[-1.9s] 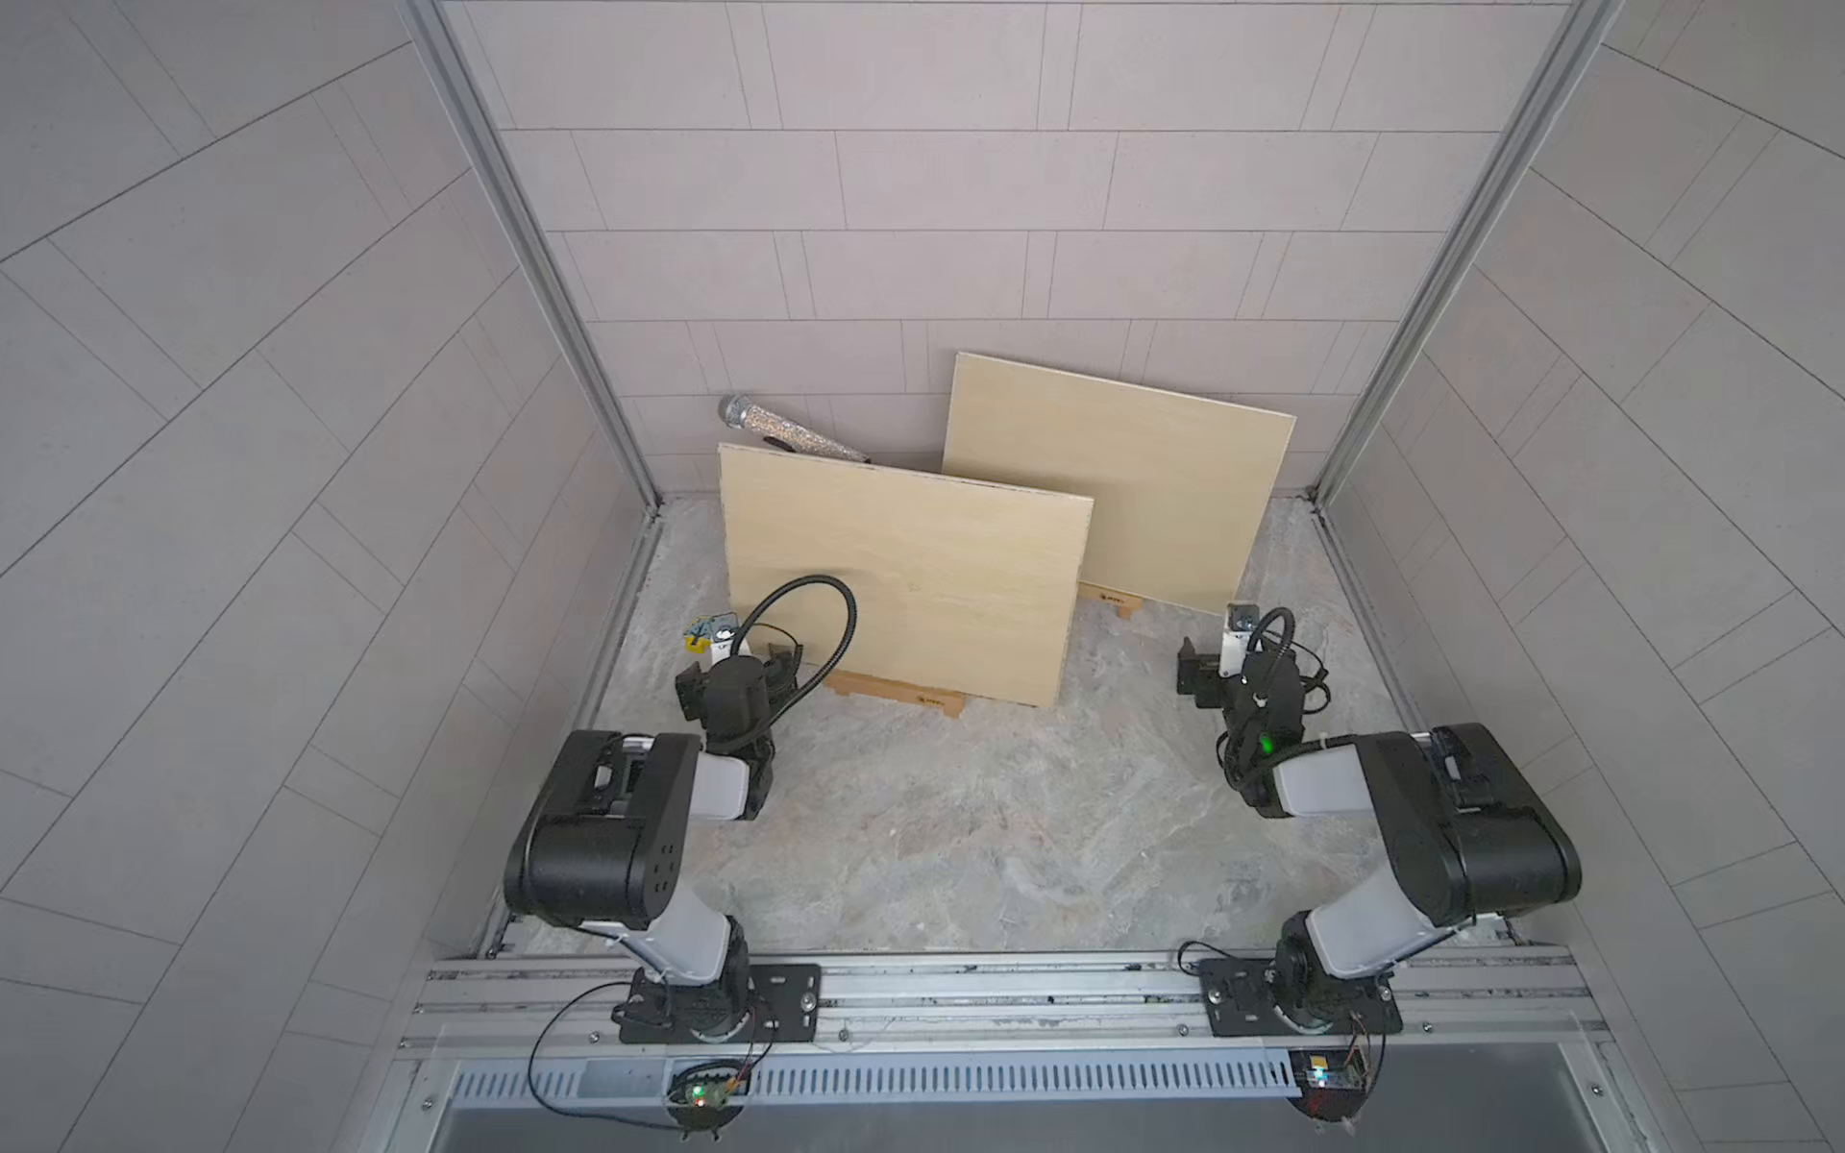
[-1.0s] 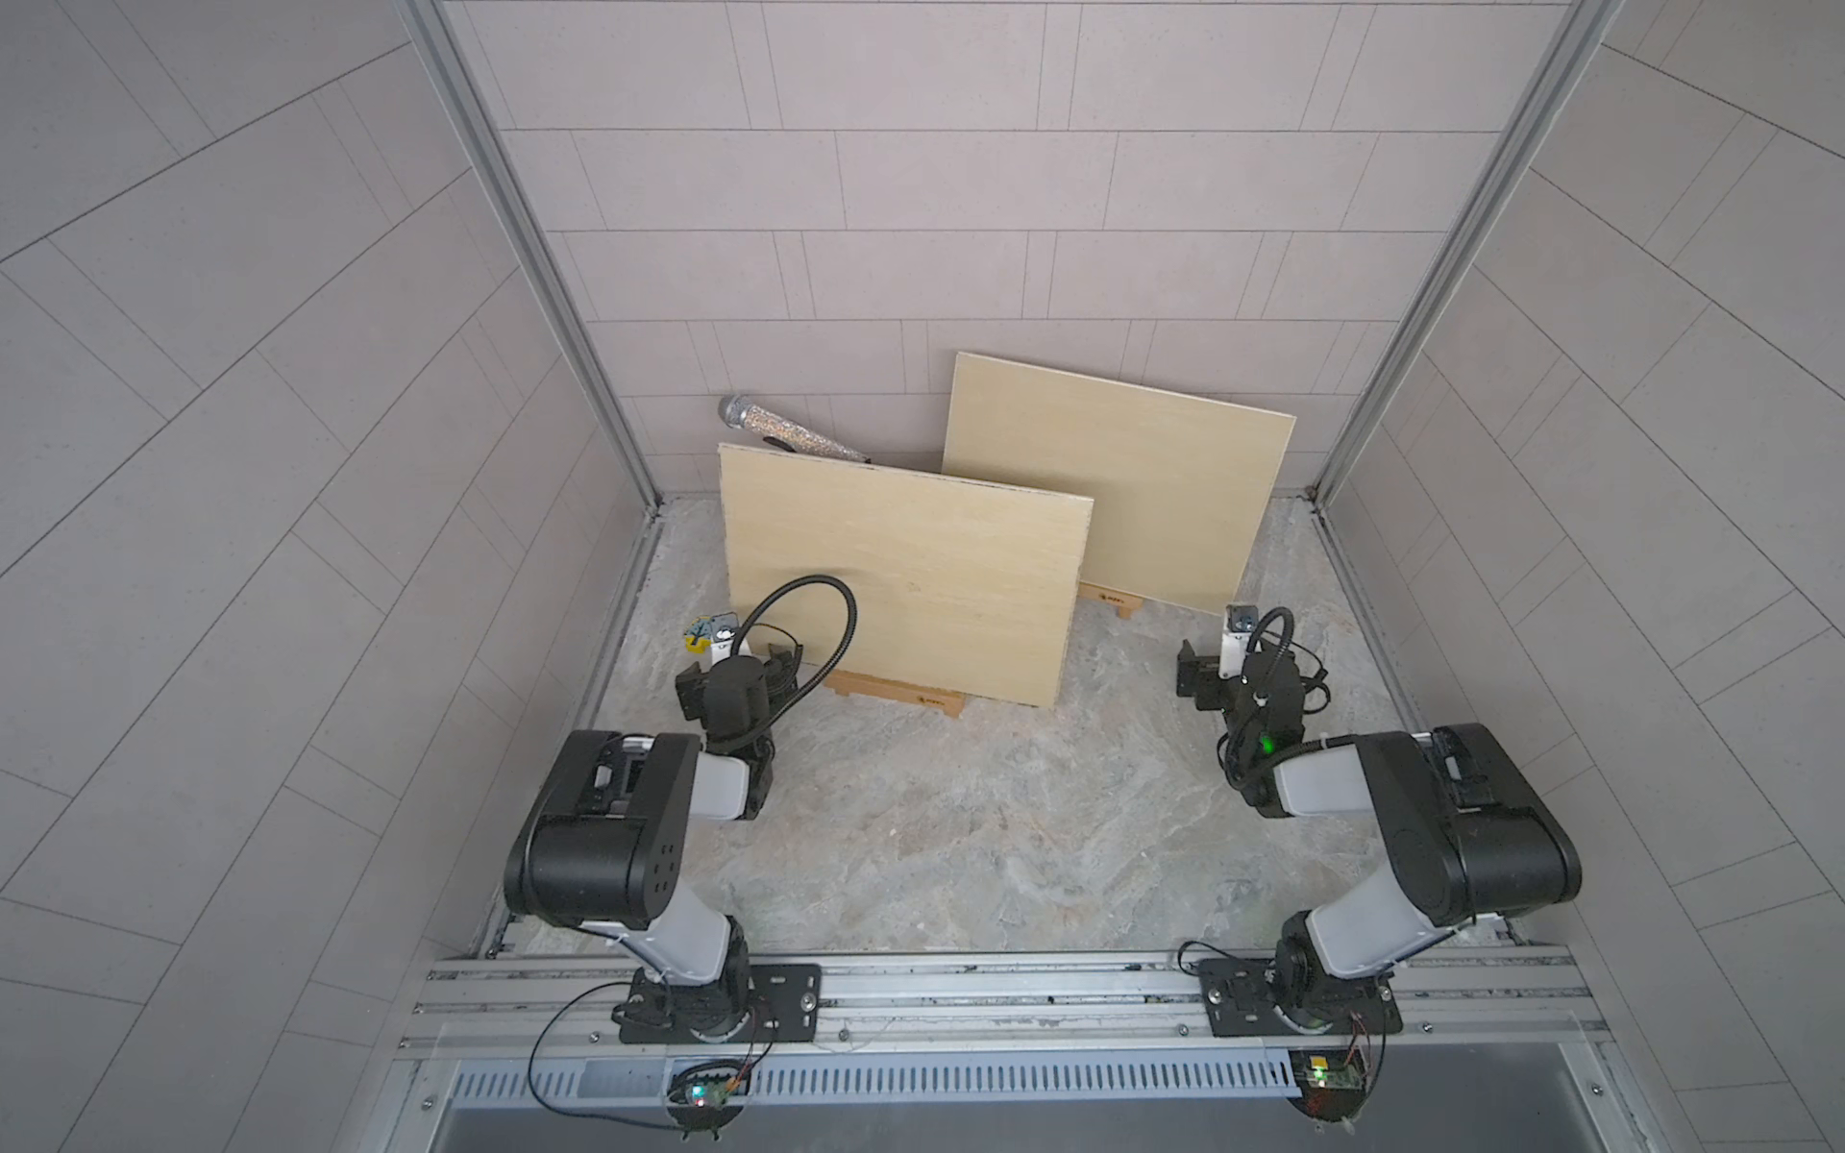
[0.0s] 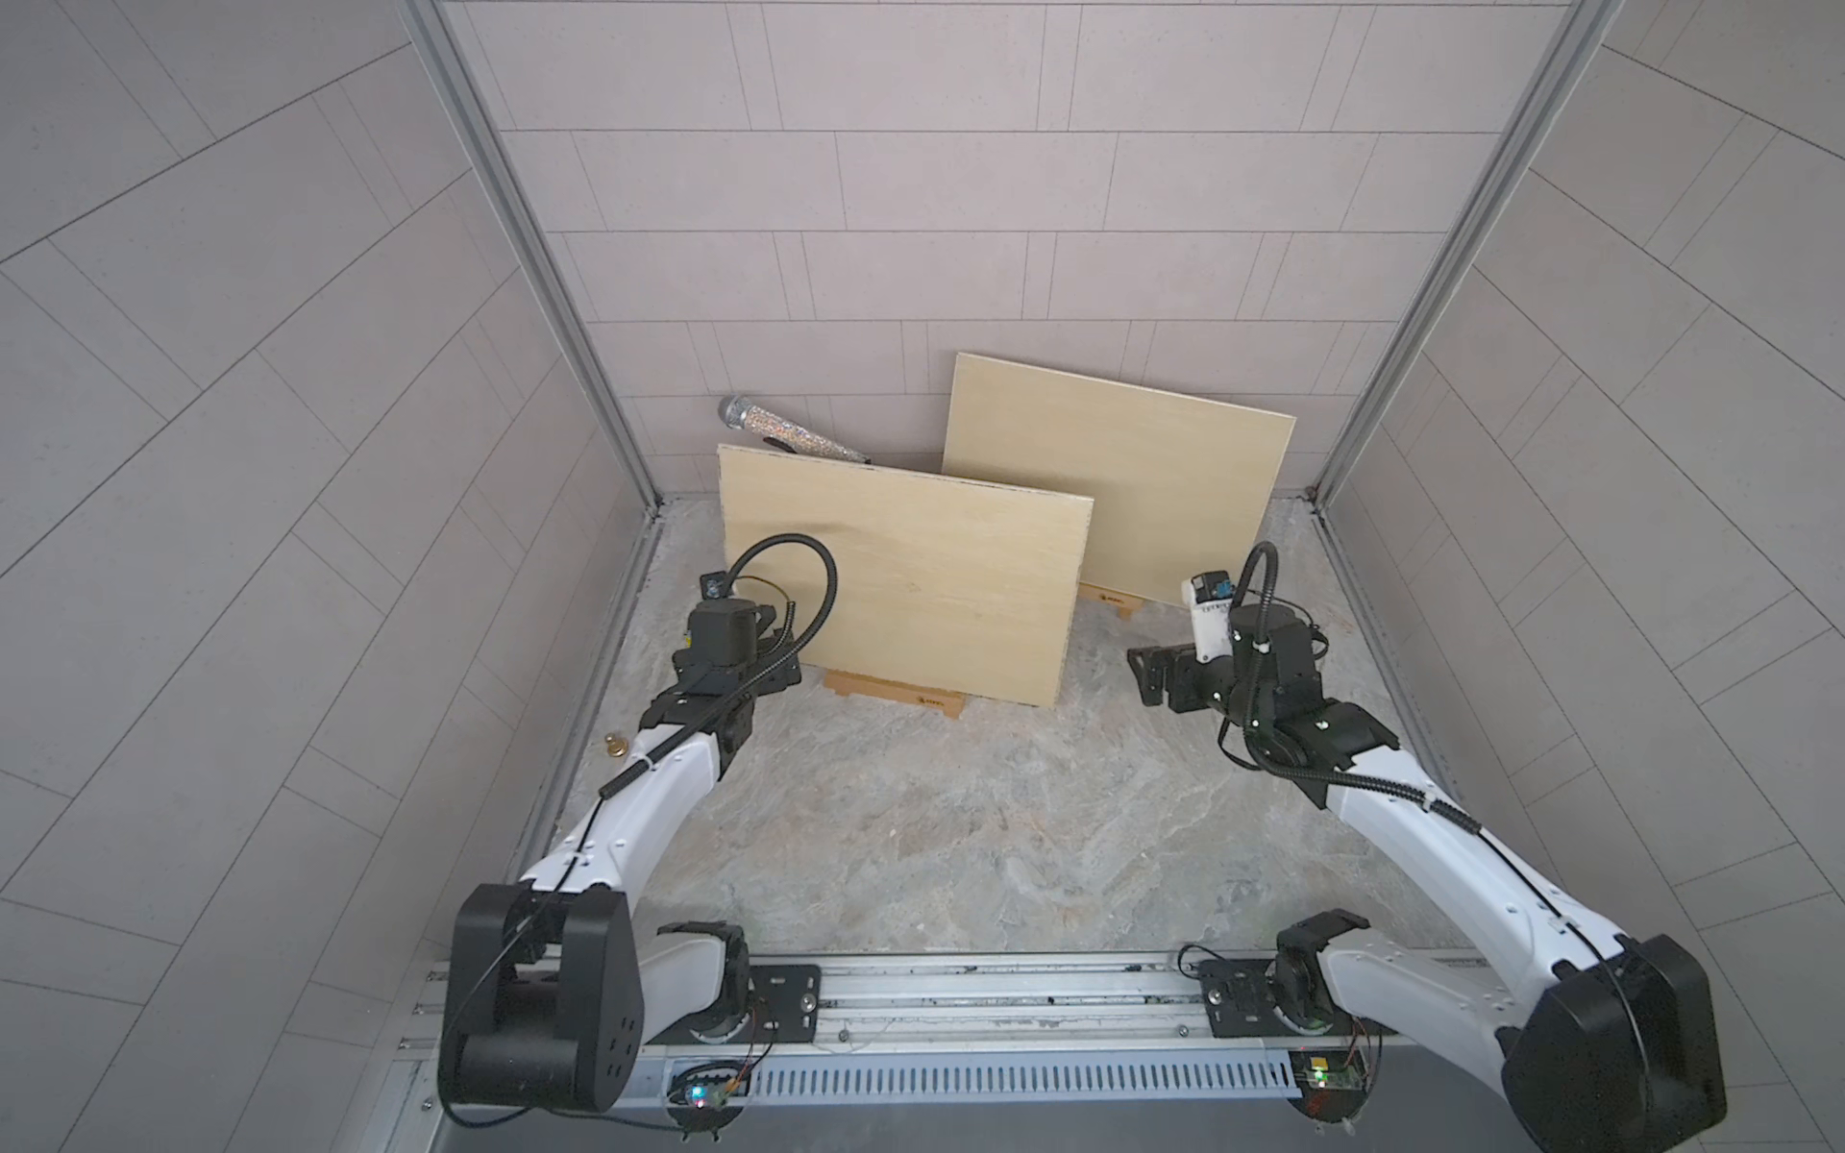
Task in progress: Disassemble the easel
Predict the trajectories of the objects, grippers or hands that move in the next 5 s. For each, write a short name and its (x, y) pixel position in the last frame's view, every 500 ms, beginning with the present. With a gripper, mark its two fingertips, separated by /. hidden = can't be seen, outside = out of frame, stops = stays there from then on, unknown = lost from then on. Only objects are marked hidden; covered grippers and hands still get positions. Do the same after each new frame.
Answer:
left gripper: (689, 660)/(796, 666) (722, 668)/(810, 671) (736, 662)/(813, 665) (749, 648)/(813, 652) (746, 596)/(774, 620) (730, 552)/(728, 584) (744, 542)/(727, 567) (759, 549)/(736, 567) (767, 559)/(747, 576) (779, 578)/(759, 593) (783, 589)/(762, 603)
right gripper: (1130, 657)/(1150, 698) (1057, 700)/(1086, 740) (1050, 646)/(1073, 684) (1058, 610)/(1078, 650) (1062, 596)/(1082, 634) (1058, 596)/(1082, 632) (1050, 606)/(1079, 641) (1045, 606)/(1074, 640) (1043, 605)/(1072, 637) (1048, 610)/(1077, 642) (1037, 594)/(1068, 622)

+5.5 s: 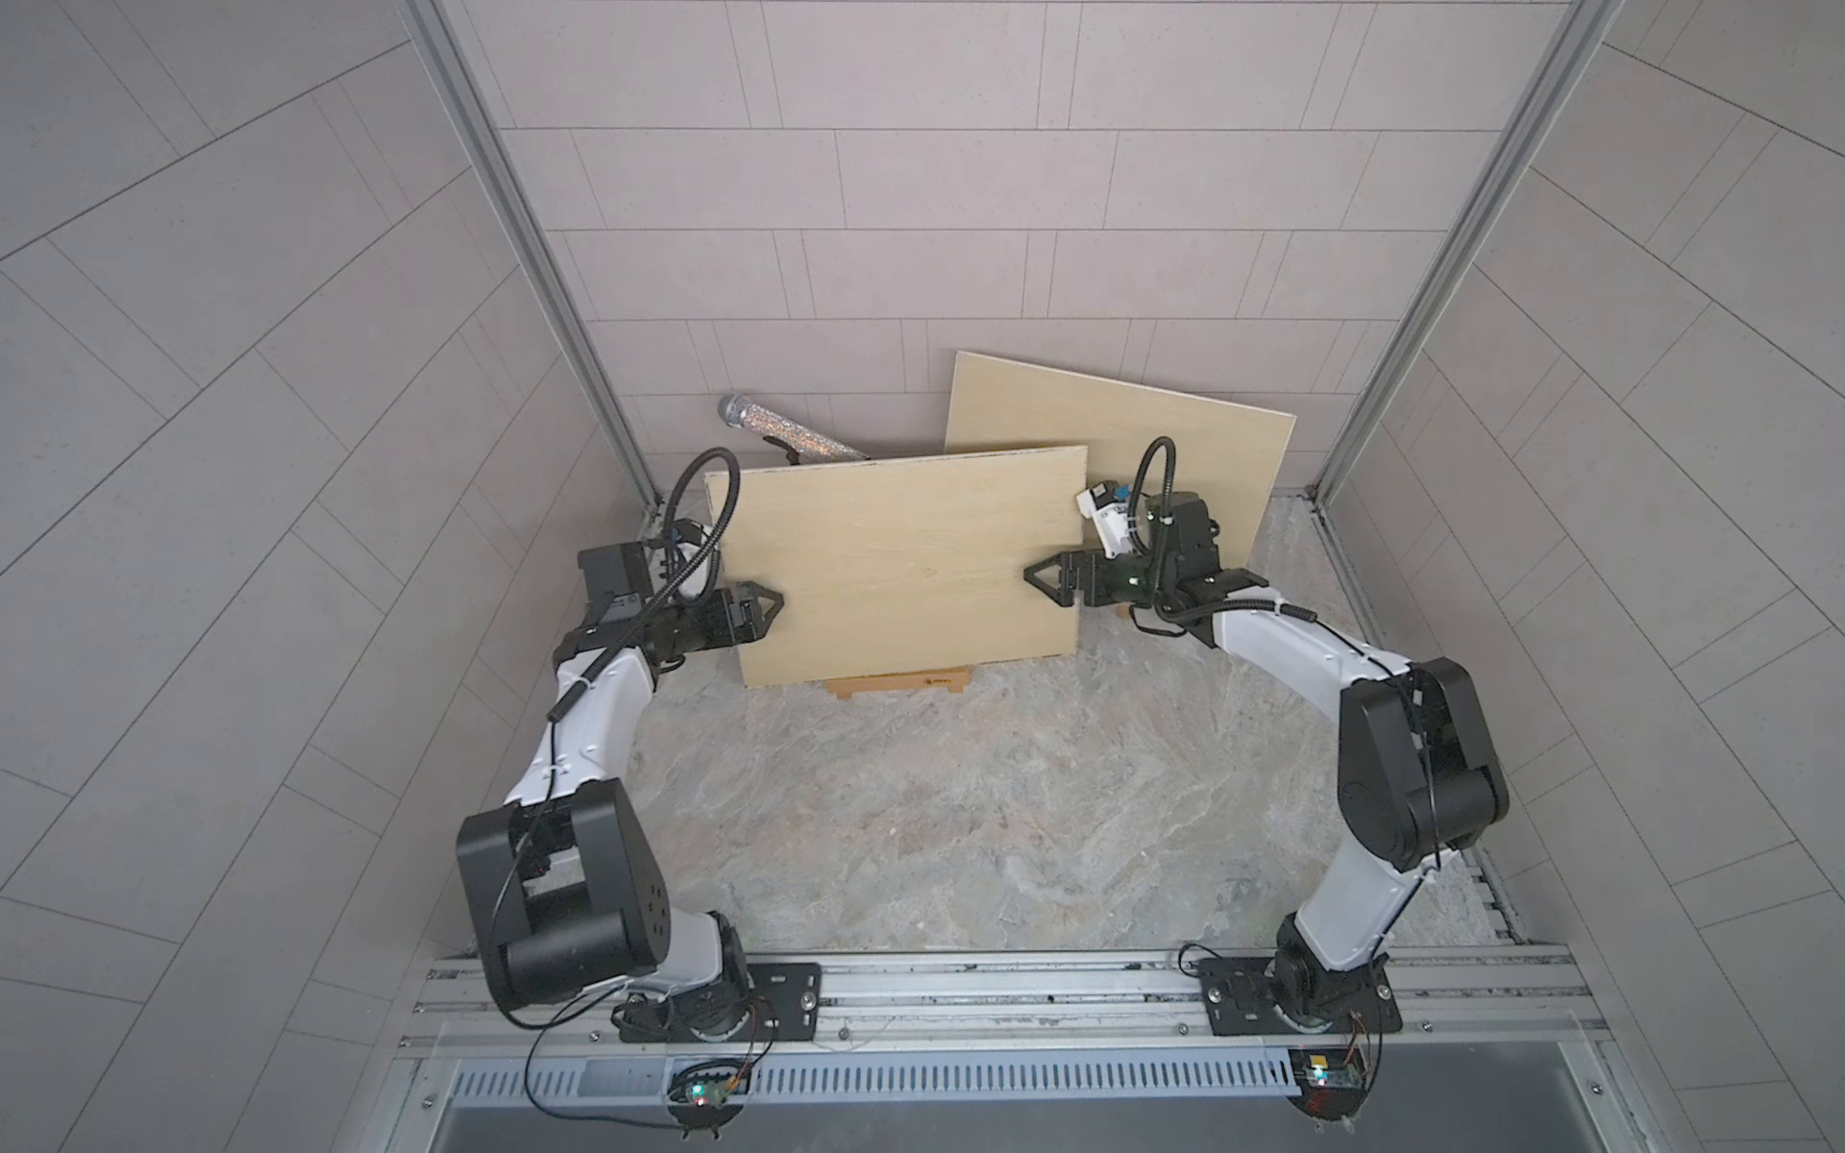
right gripper: (1023, 574)/(1055, 597) (1004, 568)/(1036, 589) (1003, 561)/(1035, 581) (1008, 555)/(1040, 575) (1020, 558)/(1052, 578) (1053, 579)/(1085, 602) (1062, 635)/(1096, 661) (1033, 675)/(1063, 698) (1024, 664)/(1048, 689) (1018, 637)/(1037, 658) (1010, 614)/(1025, 630)

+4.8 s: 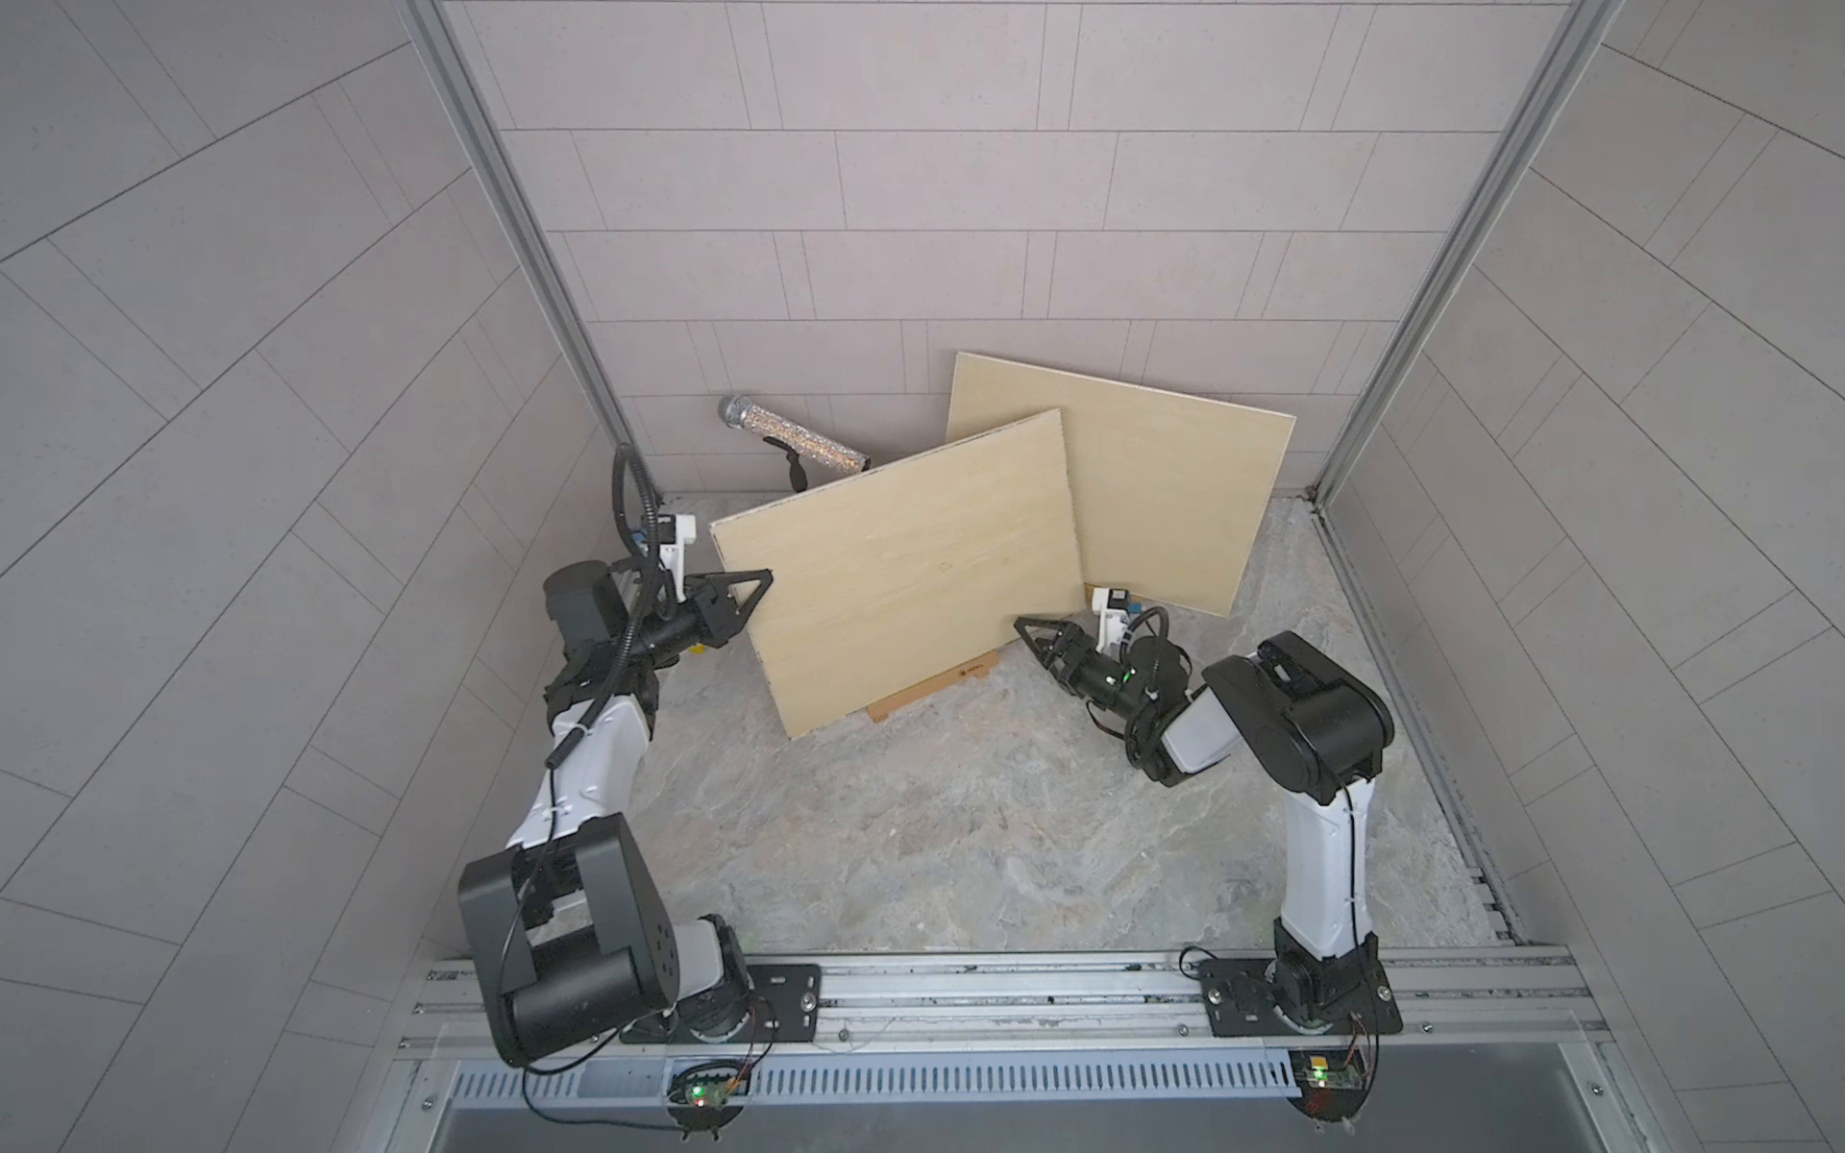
light plywood board: (911, 571) (905, 565) (905, 563) (905, 563) (908, 567) (911, 565) (917, 558) (930, 540) (991, 599) (1015, 652) (1028, 668)
left gripper: (773, 574)/(764, 579) (773, 574)/(764, 579) (773, 574)/(764, 579) (774, 575)/(765, 580) (782, 583)/(773, 589) (788, 588)/(780, 594) (794, 586)/(785, 591) (804, 580)/(795, 586) (853, 642)/(845, 648) (883, 689)/(874, 695) (905, 693)/(897, 699)
right gripper: (1015, 620)/(1029, 637) (1003, 605)/(1018, 620) (1000, 593)/(1015, 607) (997, 582)/(1012, 597) (996, 580)/(1011, 594) (992, 576)/(1007, 591) (994, 573)/(1009, 588) (1008, 566)/(1022, 580) (1069, 624)/(1083, 640) (1089, 675)/(1105, 693) (1093, 637)/(1113, 662)

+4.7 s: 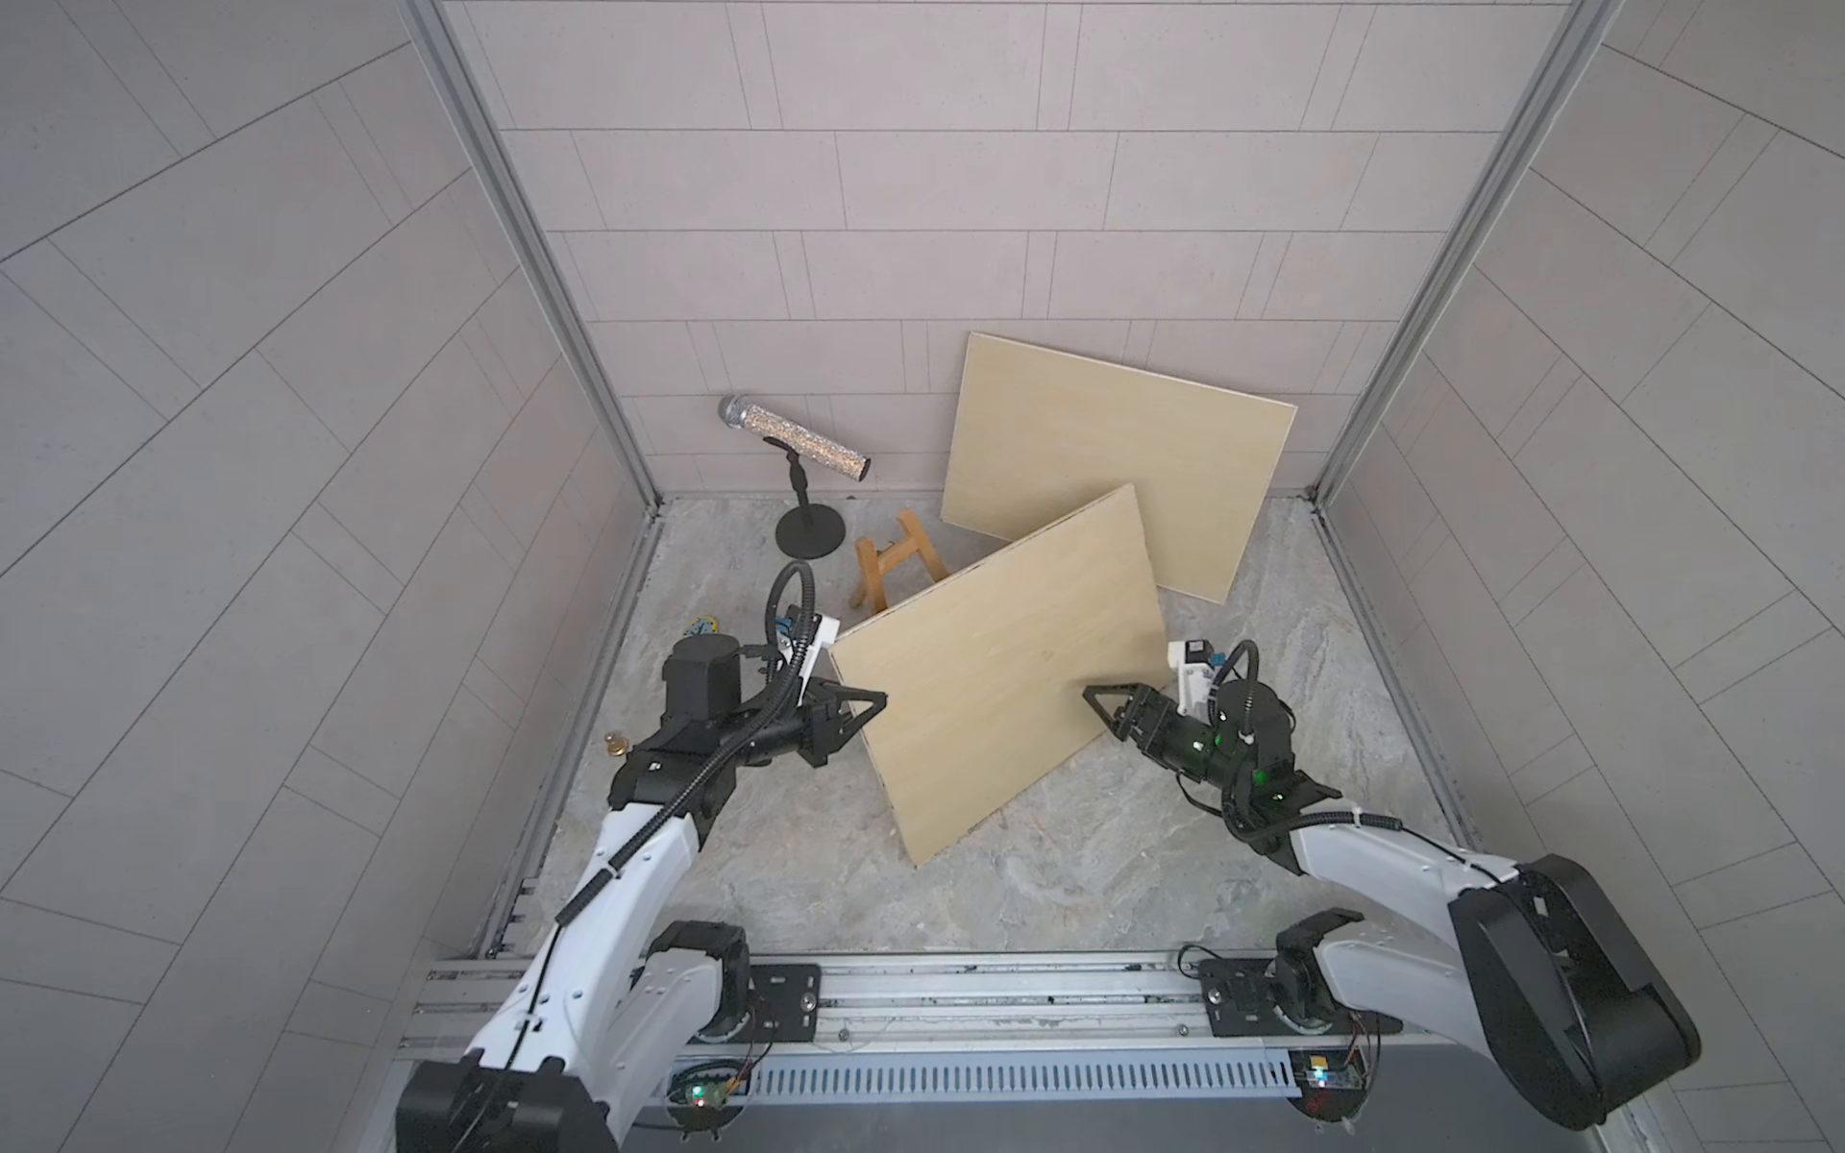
light plywood board: (1012, 666) (1043, 670) (1069, 679) (1086, 687) (1099, 695) (1113, 711) (1127, 732) (1153, 749) (1185, 755) (1206, 755) (1229, 767)
left gripper: (888, 698)/(879, 703) (921, 689)/(912, 695) (946, 696)/(938, 702) (960, 708)/(952, 713) (970, 715)/(962, 721) (980, 725)/(971, 731) (989, 738)/(980, 744) (1006, 741)/(997, 747) (1038, 726)/(1029, 732) (1052, 719)/(1044, 725) (1074, 725)/(1065, 730)
right gripper: (1084, 689)/(1101, 706) (1100, 592)/(1124, 624) (1110, 531)/(1129, 570) (1108, 519)/(1124, 561) (1099, 525)/(1118, 568) (1097, 539)/(1117, 582) (1098, 559)/(1118, 600) (1124, 588)/(1144, 628) (1159, 591)/(1173, 634) (1193, 593)/(1200, 634) (1183, 654)/(1200, 685)

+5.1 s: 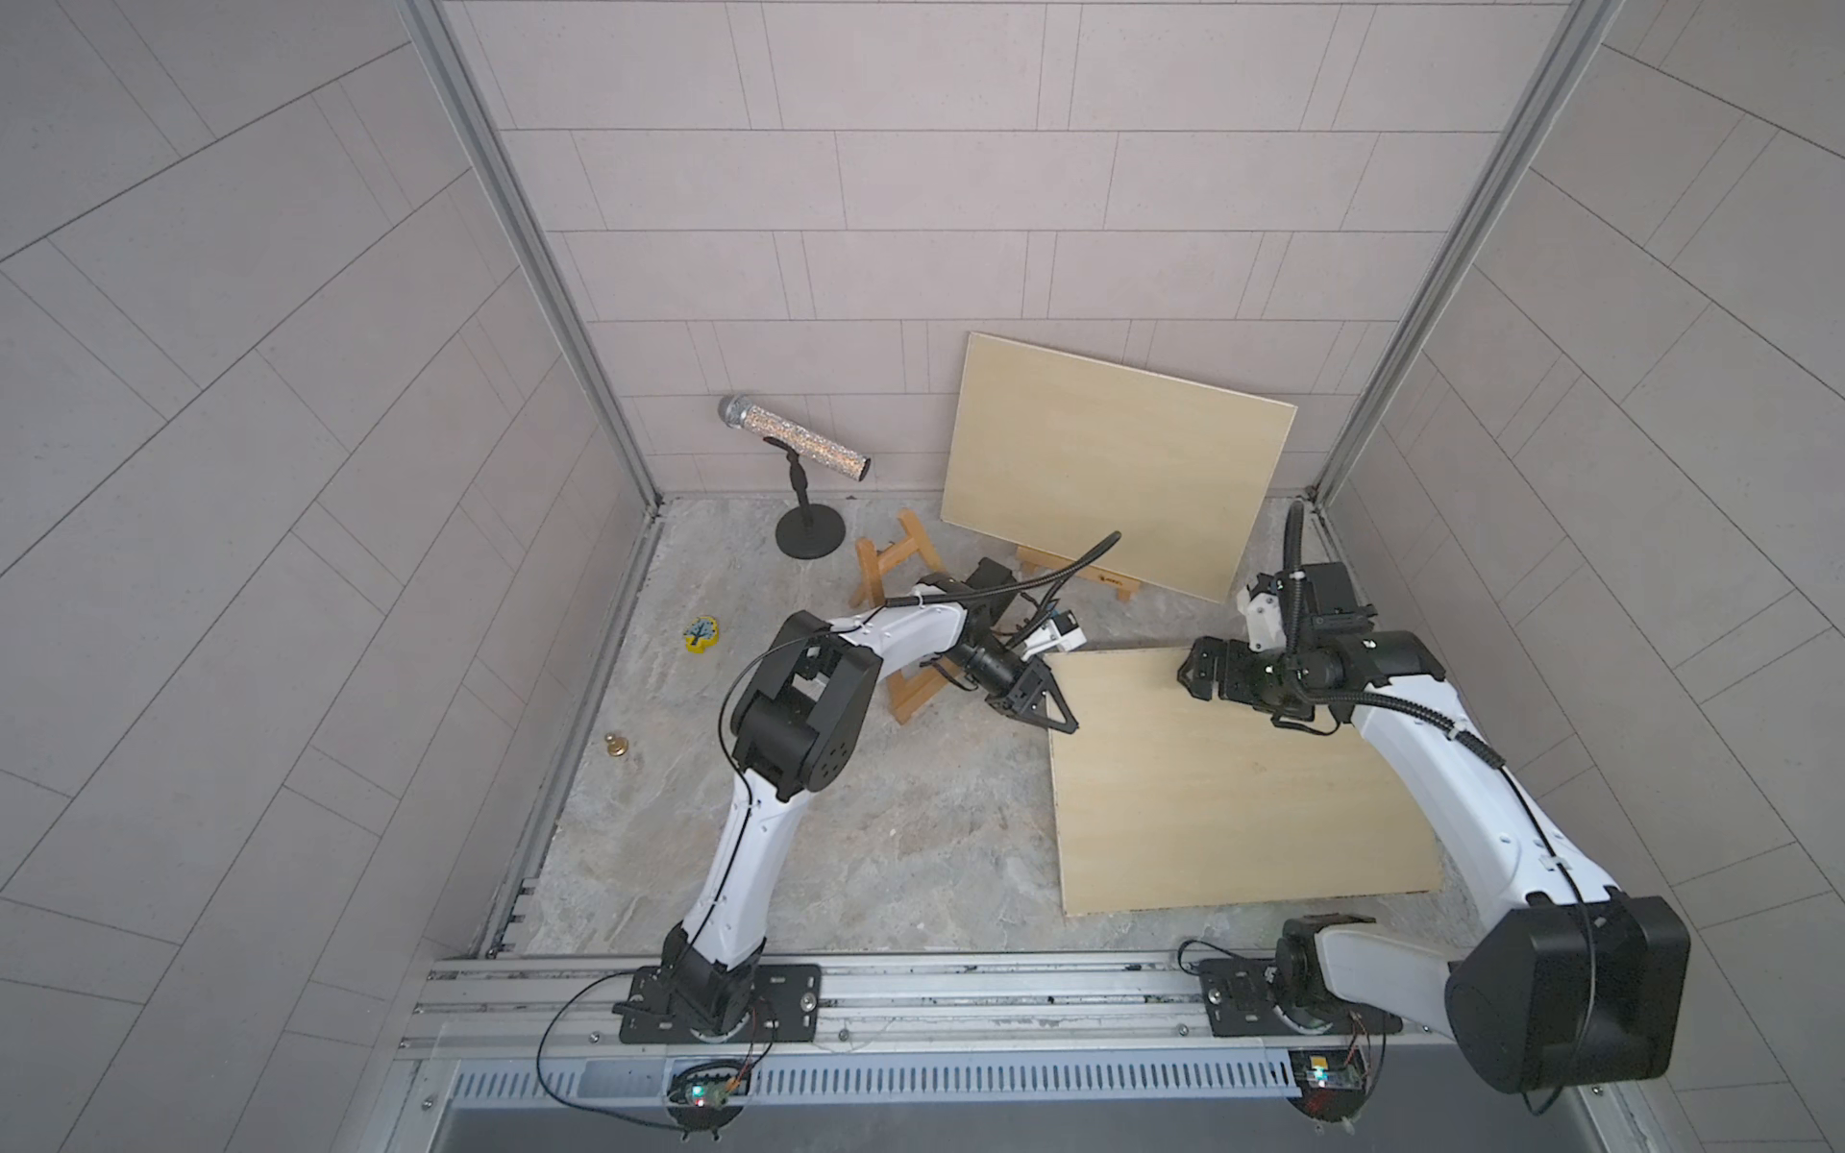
small wooden easel: (914, 614) (914, 614) (914, 614) (914, 614) (914, 614) (914, 614) (914, 614) (909, 618) (904, 628) (920, 647) (942, 677)
left gripper: (1078, 726)/(1070, 732) (1084, 732)/(1072, 735) (1056, 725)/(1051, 740) (1043, 713)/(1036, 732) (998, 707)/(970, 737) (925, 707)/(902, 744) (878, 701)/(861, 741) (866, 695)/(850, 735) (858, 688)/(843, 725) (848, 660)/(836, 696) (852, 642)/(838, 668)
right gripper: (1179, 669)/(1199, 698) (1176, 672)/(1196, 698) (1172, 671)/(1196, 697) (1158, 669)/(1181, 695) (1077, 661)/(1104, 687) (995, 634)/(1025, 660) (937, 613)/(970, 640) (921, 608)/(956, 638) (925, 610)/(963, 642) (943, 627)/(985, 662) (965, 657)/(1014, 695)

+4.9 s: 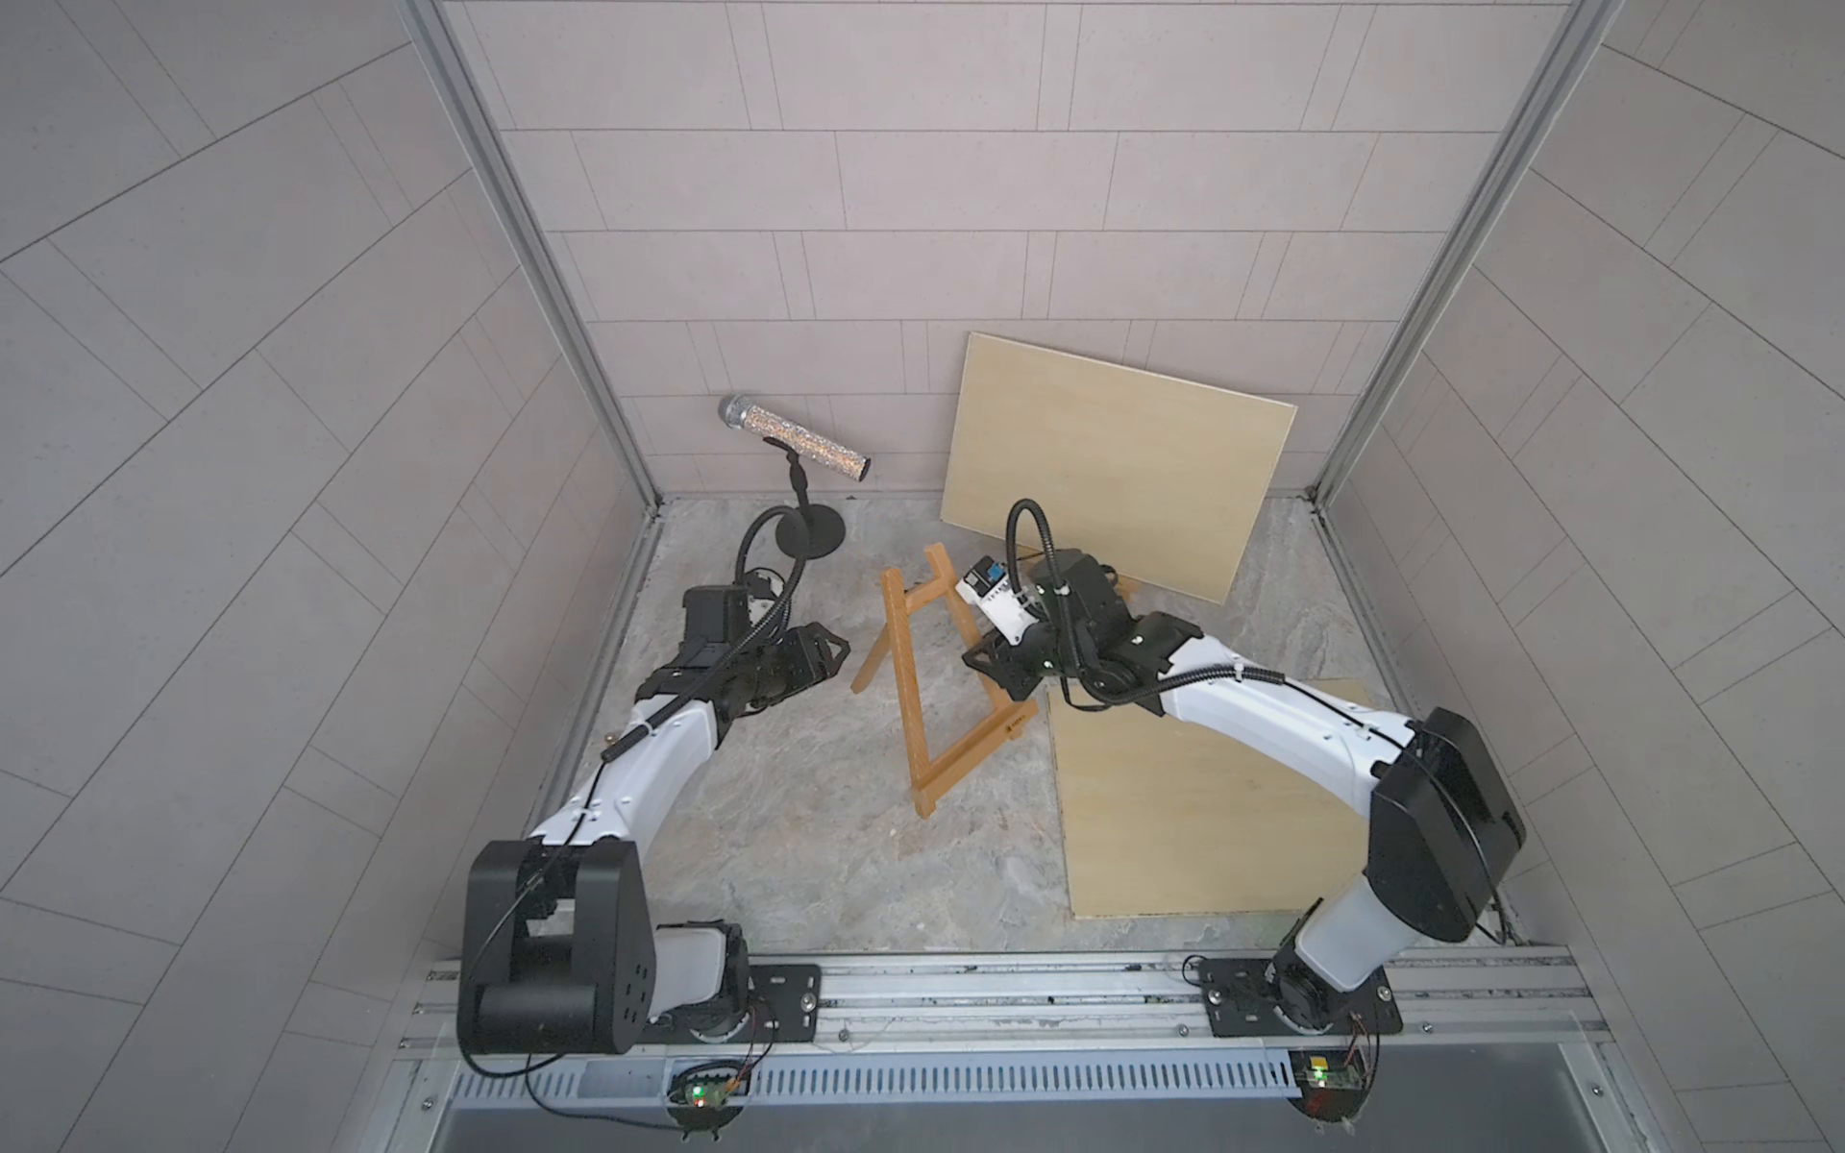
small wooden easel: (943, 677) (940, 677) (956, 730) (967, 759) (953, 766) (946, 781) (946, 784) (941, 783) (925, 779) (838, 790) (759, 789)
left gripper: (848, 643)/(833, 669) (879, 638)/(867, 664) (905, 684)/(896, 714) (912, 717)/(905, 753) (865, 721)/(864, 753) (879, 711)/(879, 743) (936, 709)/(914, 740) (1001, 731)/(936, 755) (992, 749)/(932, 766) (907, 758)/(850, 774) (826, 756)/(767, 771)
right gripper: (966, 657)/(1015, 695) (961, 655)/(1012, 697) (976, 707)/(1022, 748) (987, 740)/(1024, 778) (968, 737)/(993, 774) (961, 747)/(981, 784) (1012, 724)/(1023, 761) (1069, 711)/(1082, 744) stops

